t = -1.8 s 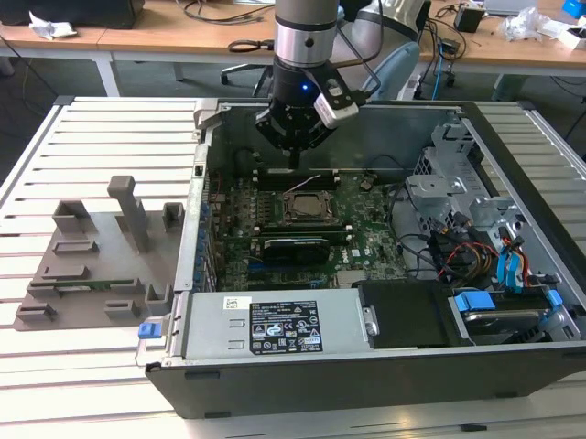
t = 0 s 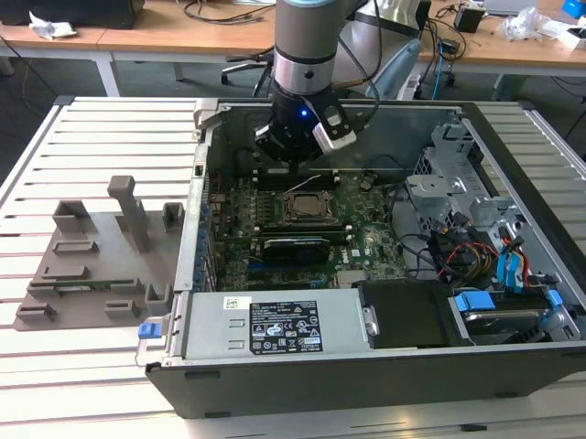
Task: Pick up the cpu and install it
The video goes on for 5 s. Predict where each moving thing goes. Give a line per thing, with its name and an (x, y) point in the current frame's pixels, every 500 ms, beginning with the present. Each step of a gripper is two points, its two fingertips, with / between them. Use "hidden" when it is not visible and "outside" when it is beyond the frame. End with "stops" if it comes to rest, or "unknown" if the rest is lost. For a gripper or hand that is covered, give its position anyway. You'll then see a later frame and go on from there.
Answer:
gripper: (291, 184)/(291, 184) (290, 186)/(290, 186) (290, 188)/(290, 188) (290, 189)/(290, 189) (290, 192)/(290, 192) (290, 194)/(290, 194) (293, 195)/(293, 195) (297, 196)/(297, 196) (301, 197)/(300, 197) (304, 198)/(303, 198) (307, 198)/(306, 198)

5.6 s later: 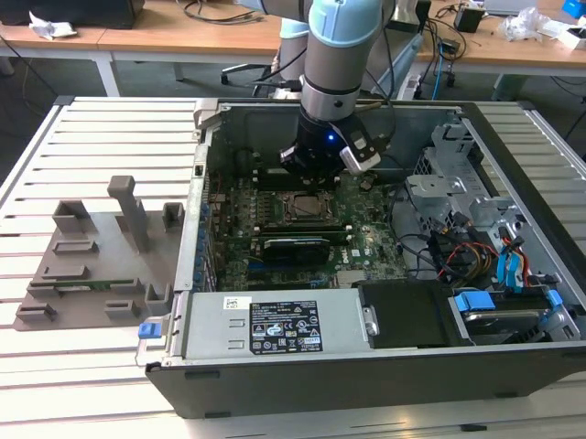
gripper: (310, 198)/(309, 198) (308, 197)/(308, 197) (299, 197)/(298, 197) (297, 194)/(296, 194) (293, 193)/(293, 193) (293, 192)/(292, 192) (293, 192)/(293, 192) (296, 192)/(296, 192) (299, 193)/(298, 193) stops

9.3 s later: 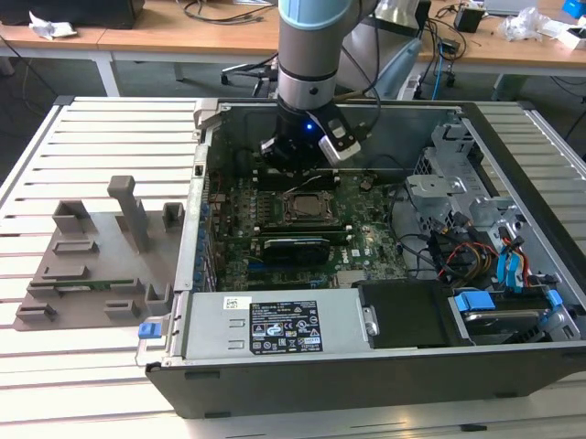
gripper: (294, 191)/(293, 191) (292, 190)/(292, 190) (292, 190)/(292, 190) (292, 191)/(292, 191) (294, 191)/(294, 191) (297, 192)/(296, 192) (299, 194)/(298, 194) (300, 195)/(300, 195) (301, 195)/(301, 195) (303, 195)/(303, 195) (307, 195)/(306, 195)

